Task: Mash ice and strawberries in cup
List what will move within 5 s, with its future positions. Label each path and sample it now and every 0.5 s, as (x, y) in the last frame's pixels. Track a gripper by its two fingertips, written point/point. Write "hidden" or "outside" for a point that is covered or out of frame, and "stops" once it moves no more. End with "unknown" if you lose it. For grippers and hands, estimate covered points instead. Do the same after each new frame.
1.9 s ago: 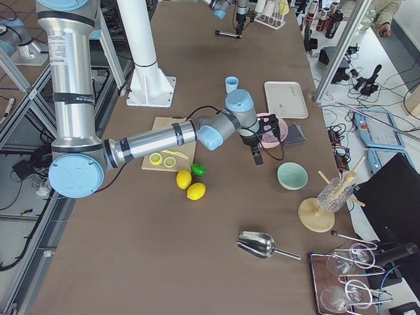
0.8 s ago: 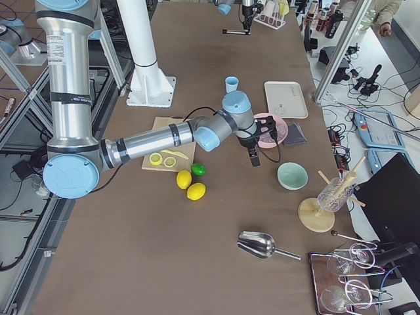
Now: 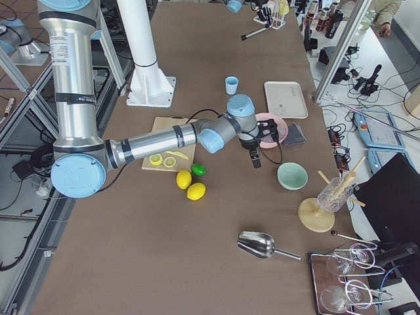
steel muddler with black tip: (256, 32) (252, 46) (248, 51) (243, 54) (241, 57) (238, 61) (238, 62) (239, 64) (240, 65) (240, 67) (241, 69)
robot's left gripper: (269, 28)/(266, 29) (264, 38)/(262, 39) (254, 46)/(251, 46) (253, 44)/(250, 44) (252, 45)/(249, 45) (246, 49)/(242, 49) (244, 53)/(240, 53) (245, 54)/(241, 55) (247, 54)/(244, 55) (248, 57)/(244, 58) (248, 60)/(245, 61)

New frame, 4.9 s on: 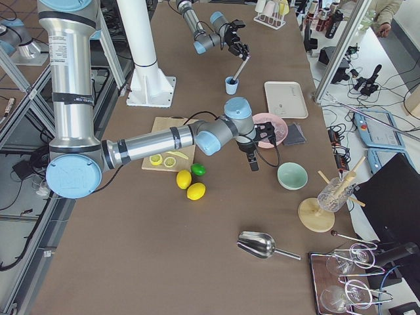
steel muddler with black tip: (241, 69) (241, 69) (240, 68) (239, 67) (240, 65) (243, 63) (245, 61) (249, 46) (255, 27) (253, 16) (244, 13)
robot's left gripper: (248, 60)/(244, 60) (248, 60)/(245, 61) (247, 56)/(244, 56) (247, 55)/(243, 56) (247, 59)/(244, 60) (246, 62)/(242, 62) (251, 55)/(249, 54) (272, 34)/(270, 33) (273, 21)/(273, 21) (262, 6)/(263, 6) (253, 7)/(254, 8)
robot's right gripper: (251, 152)/(256, 169) (250, 153)/(255, 170) (250, 152)/(254, 169) (246, 151)/(251, 169) (245, 153)/(249, 170) (246, 152)/(250, 170) (248, 153)/(252, 171) (250, 152)/(254, 170) (254, 145)/(259, 162) (259, 136)/(265, 153) (257, 135)/(264, 151)

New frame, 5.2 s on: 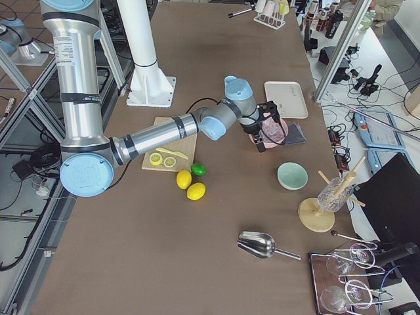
steel muddler with black tip: (241, 12) (238, 16) (235, 21) (236, 24) stops
robot's left gripper: (252, 8)/(252, 9) (249, 10)/(249, 12) (245, 19)/(245, 21) (246, 23)/(246, 25) (247, 24)/(246, 26) (250, 15)/(250, 21) (261, 0)/(263, 7) outside/(270, 3) outside/(270, 4) (262, 2)/(263, 10) (260, 5)/(260, 12)
robot's right gripper: (256, 134)/(262, 151) (254, 133)/(260, 149) (253, 132)/(260, 148) (253, 130)/(260, 145) (253, 127)/(260, 142) (253, 124)/(261, 138) (262, 124)/(270, 139) (267, 140)/(275, 156) (257, 168)/(262, 186) (249, 185)/(252, 204) (243, 194)/(243, 213)

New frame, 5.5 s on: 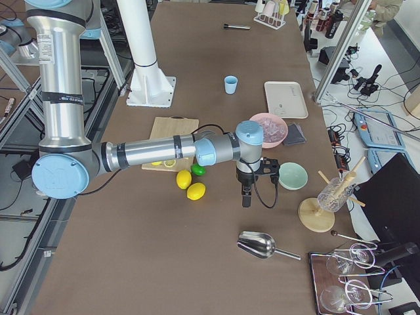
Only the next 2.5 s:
robot's right gripper: (246, 187)/(246, 206) (254, 175)/(254, 194) (256, 174)/(256, 193) (257, 172)/(258, 191) (261, 170)/(262, 189) (265, 169)/(267, 187)

